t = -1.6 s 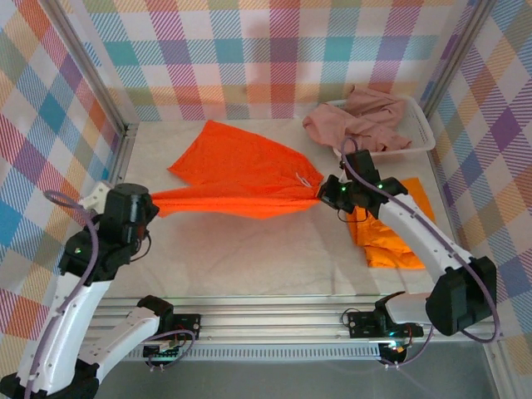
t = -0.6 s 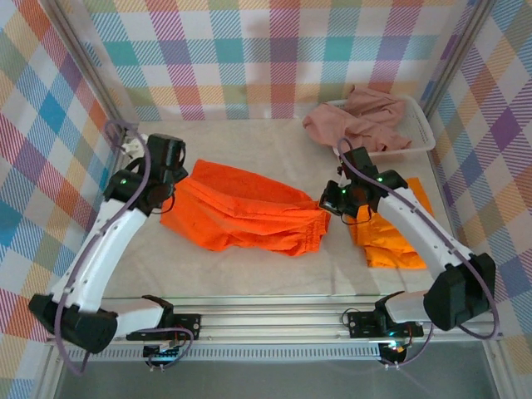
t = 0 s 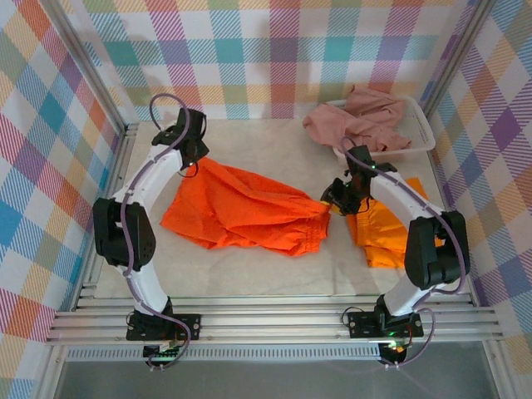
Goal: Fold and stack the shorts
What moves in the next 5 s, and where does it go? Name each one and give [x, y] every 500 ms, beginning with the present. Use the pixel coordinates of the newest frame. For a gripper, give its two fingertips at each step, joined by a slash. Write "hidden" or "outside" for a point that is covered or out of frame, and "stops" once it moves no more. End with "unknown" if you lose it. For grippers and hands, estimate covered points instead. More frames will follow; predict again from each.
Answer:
robot's left gripper: [183, 158]/[195, 150] [186, 177]/[207, 156] [202, 229]/[221, 210] [190, 228]/[209, 208] [203, 173]/[221, 155] [236, 176]/[252, 159] [235, 163]/[250, 146] [224, 162]/[238, 144] [216, 186]/[232, 169] [203, 228]/[222, 211] [179, 235]/[196, 215]
robot's right gripper: [324, 203]/[332, 208] [289, 190]/[309, 203] [291, 199]/[308, 213] [297, 194]/[315, 210] [273, 200]/[294, 213] [281, 228]/[302, 242] [284, 238]/[306, 252] [281, 227]/[301, 241] [286, 179]/[304, 196] [292, 179]/[309, 197] [294, 179]/[310, 197]

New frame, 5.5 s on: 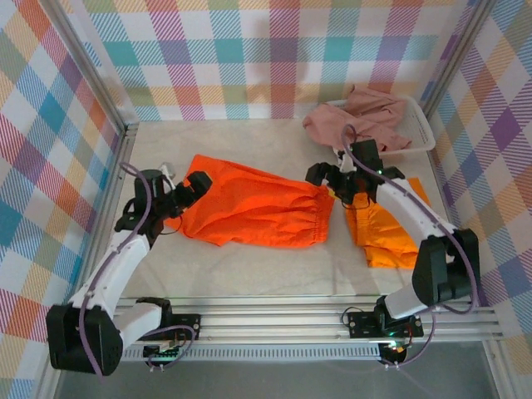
red-orange shorts: [241, 205] [241, 205] [241, 204] [246, 203] [262, 201] [286, 200] [290, 202] [286, 207] [281, 211] [277, 214] [274, 214]
robot's left gripper: [191, 196]/[209, 180] [201, 226]/[219, 210] [201, 224]/[219, 208] [199, 223]/[217, 207] [188, 206]/[208, 191] [215, 207]/[224, 202] [243, 212]/[243, 212] [245, 237]/[245, 237] [252, 245]/[252, 245] [258, 243]/[258, 243] [259, 242]/[259, 242]
robot's right gripper: [308, 179]/[329, 192] [316, 210]/[336, 221] [309, 214]/[324, 219] [316, 216]/[317, 216] [327, 184]/[329, 184] [348, 172]/[350, 171] [349, 170]/[351, 169] [346, 165]/[348, 164] [317, 168]/[319, 167] [283, 186]/[285, 186] [270, 204]/[271, 203]

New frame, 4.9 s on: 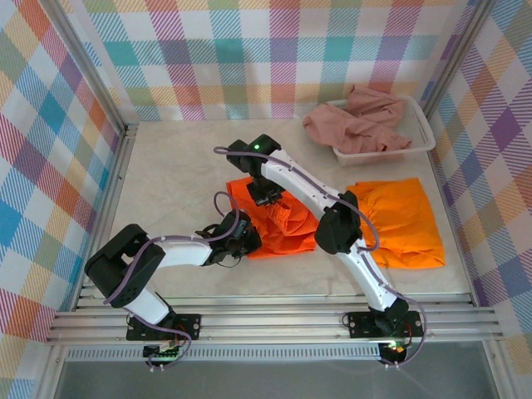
red-orange shorts: [274, 214] [274, 214] [273, 214] [273, 214] [271, 214] [269, 213] [266, 212] stops
robot's left gripper: [259, 242]/[259, 242] [259, 242]/[259, 242] [240, 236]/[254, 231] [236, 209]/[256, 199] [252, 194]/[268, 177] [239, 195]/[253, 178] [238, 185]/[254, 169] [236, 230]/[253, 215] stops
robot's right gripper: [272, 201]/[274, 201] [265, 207]/[266, 207] [242, 208]/[257, 206] [260, 159]/[285, 166] [278, 199]/[298, 214] [283, 221]/[302, 236] [290, 213]/[312, 224] [299, 201]/[322, 207] [285, 199]/[305, 204] [281, 203]/[296, 208] [281, 207]/[286, 209]

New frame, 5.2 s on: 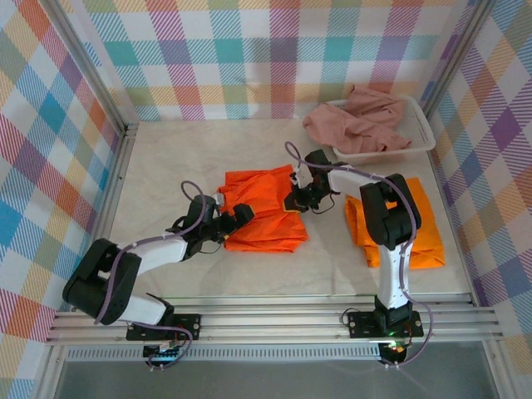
red-orange shorts: [264, 210] [300, 213] [340, 213] [364, 210] [381, 207] [388, 212] [393, 219] [395, 222] stops
robot's left gripper: [234, 227]/[252, 213] [225, 216]/[244, 204] [227, 221]/[246, 208] [228, 219]/[248, 206] [229, 221]/[248, 208] [229, 221]/[248, 208] [228, 219]/[247, 206] [227, 217]/[246, 204] [226, 210]/[245, 199] [223, 206]/[242, 197] [220, 207]/[240, 199]
robot's right gripper: [285, 211]/[285, 211] [312, 202]/[313, 202] [351, 205]/[352, 205] [367, 189]/[368, 188] [389, 190]/[391, 190] [404, 194]/[405, 194] [418, 203]/[452, 196] [356, 178]/[380, 189] [338, 206]/[353, 224] [345, 181]/[364, 195] [362, 132]/[390, 139]

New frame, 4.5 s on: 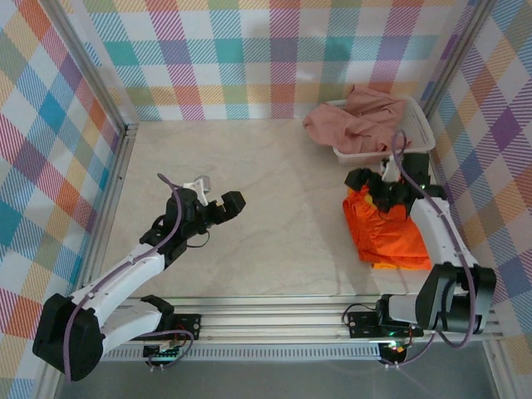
pink shorts: [357, 123] [355, 124] [353, 124] [351, 125] [310, 158] [268, 230] [266, 234] [267, 230] [270, 220] [273, 209] [301, 180]
robot's left gripper: [223, 206]/[242, 197] [220, 207]/[240, 199] [218, 210]/[239, 202] [217, 210]/[238, 202] [215, 208]/[236, 200] [197, 206]/[220, 196] [236, 208]/[263, 207] [272, 211]/[295, 218] [282, 217]/[283, 218] [226, 159]/[226, 159] [210, 182]/[210, 182]
robot's right gripper: [345, 183]/[364, 197] [362, 132]/[390, 138] [378, 145]/[381, 146] [354, 106]/[355, 106] [281, 80]/[282, 80] [253, 159]/[276, 149] [311, 213]/[334, 219] [316, 234]/[329, 239] [316, 237]/[316, 237] [329, 190]/[329, 190] [344, 119]/[345, 119]

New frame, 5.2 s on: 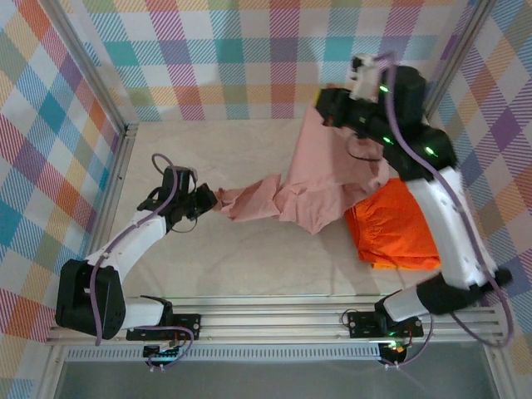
pink shorts: [316, 172] [272, 209] [263, 217] [263, 217] [259, 212] [254, 205] [249, 206] [249, 206] [249, 206] [237, 201] [229, 203]
robot's left gripper: [214, 199]/[214, 199] [187, 204]/[204, 190] [216, 195]/[241, 189] [260, 191]/[284, 195] [276, 195]/[281, 196] [202, 163]/[203, 163] [167, 193]/[191, 179] [180, 166]/[202, 156] [197, 164]/[205, 160] [190, 151]/[190, 151] [180, 154]/[180, 154]
robot's right gripper: [315, 96]/[315, 96] [227, 151]/[247, 152] [305, 183]/[329, 187] [313, 204]/[337, 211] [326, 194]/[348, 203] [319, 198]/[341, 206] [310, 182]/[332, 189] [309, 182]/[331, 189] [309, 186]/[331, 193] [310, 182]/[331, 192] [300, 181]/[314, 195]

